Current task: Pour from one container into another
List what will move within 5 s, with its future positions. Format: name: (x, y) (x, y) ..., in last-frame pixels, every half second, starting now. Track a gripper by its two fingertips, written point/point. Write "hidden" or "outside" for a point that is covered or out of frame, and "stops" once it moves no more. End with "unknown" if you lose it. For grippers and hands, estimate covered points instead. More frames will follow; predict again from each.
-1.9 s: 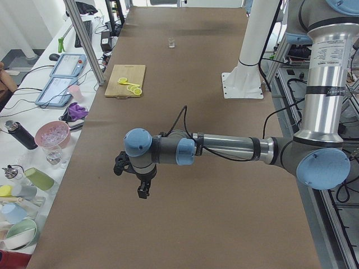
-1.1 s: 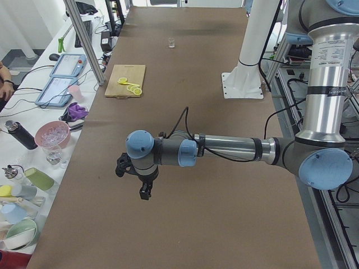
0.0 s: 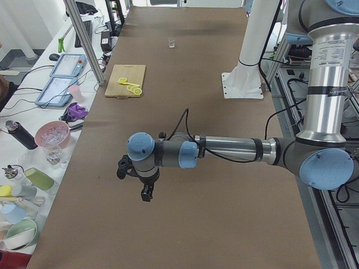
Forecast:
robot's left gripper: (151, 197)/(156, 177) (150, 197)/(156, 177) (150, 196)/(156, 176) (150, 197)/(156, 177) (150, 186)/(153, 166) (153, 170)/(154, 151) (160, 153)/(158, 135) (170, 139)/(164, 123) (180, 125)/(175, 112) (183, 120)/(177, 106) (191, 120)/(186, 106)
robot's right gripper: (187, 5)/outside (186, 4)/(186, 0) (186, 4)/outside (185, 4)/outside (184, 7)/(182, 4) (185, 11)/(182, 8) (187, 16)/(183, 14) (187, 19)/(181, 18) (184, 21)/(177, 19) (182, 21)/(174, 20) (182, 23)/(173, 23)

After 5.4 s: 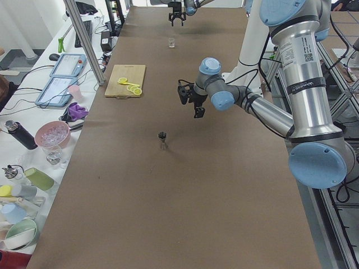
robot's left gripper: (196, 118)/(191, 104) (201, 116)/(196, 102) (200, 119)/(195, 106) (198, 123)/(194, 111) (192, 129)/(190, 117) (184, 128)/(182, 117) (180, 130)/(179, 118) (181, 138)/(178, 125) (179, 141)/(177, 128) (178, 143)/(175, 131) (177, 145)/(175, 132)
robot's right gripper: (183, 28)/(174, 28) (181, 32)/(172, 32) (176, 34)/(167, 33) (178, 36)/(168, 35) (179, 36)/(169, 36) (178, 37)/(169, 36) (178, 38)/(168, 37) stops

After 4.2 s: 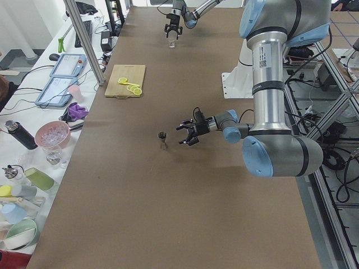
robot's left gripper: (179, 142)/(176, 130) (177, 143)/(175, 131) (177, 146)/(174, 133) (174, 147)/(171, 135) (171, 148)/(168, 135) (168, 147)/(165, 135) (166, 148)/(163, 136) (164, 148)/(161, 137) (163, 148)/(160, 137) stops

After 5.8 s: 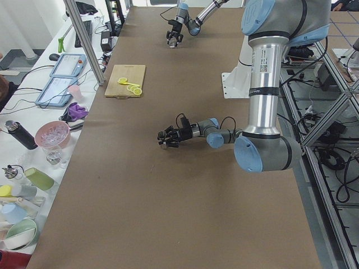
metal jigger: (163, 141) (163, 137) (163, 133) (163, 130) (162, 115) (162, 101) (162, 87) (164, 77) (167, 66) (171, 63) (175, 62)
robot's left gripper: (159, 143)/(158, 139) (159, 142)/(158, 139) (159, 141)/(158, 138) (159, 134)/(158, 132) (158, 120)/(158, 117) (158, 101)/(158, 99) (157, 86)/(158, 84) (158, 73)/(160, 72) (163, 67)/(166, 66) (166, 63)/(169, 62) (170, 64)/(173, 63)

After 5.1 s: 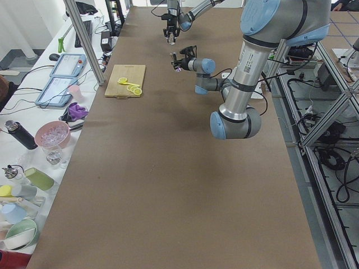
metal jigger: (176, 62) (178, 62) (181, 63) (183, 62) (185, 61) (185, 61) (182, 62) stops
small clear glass cup: (171, 39) (169, 39) (168, 38) (169, 36) (171, 35) (173, 34) (178, 34) (179, 36) (180, 39) (181, 40) (181, 41)
robot's left gripper: (172, 64)/(174, 63) (177, 63)/(179, 62) (178, 65)/(181, 64) (185, 61)/(187, 60) (185, 61)/(187, 60) (182, 62)/(184, 61) (178, 62)/(180, 62) stops
robot's right gripper: (175, 44)/(170, 44) (174, 43)/(169, 44) (171, 44)/(166, 44) (170, 42)/(164, 42) (172, 40)/(166, 40) (178, 40)/(172, 39) (182, 41)/(175, 40) (183, 45)/(176, 43) (184, 47)/(177, 45) stops

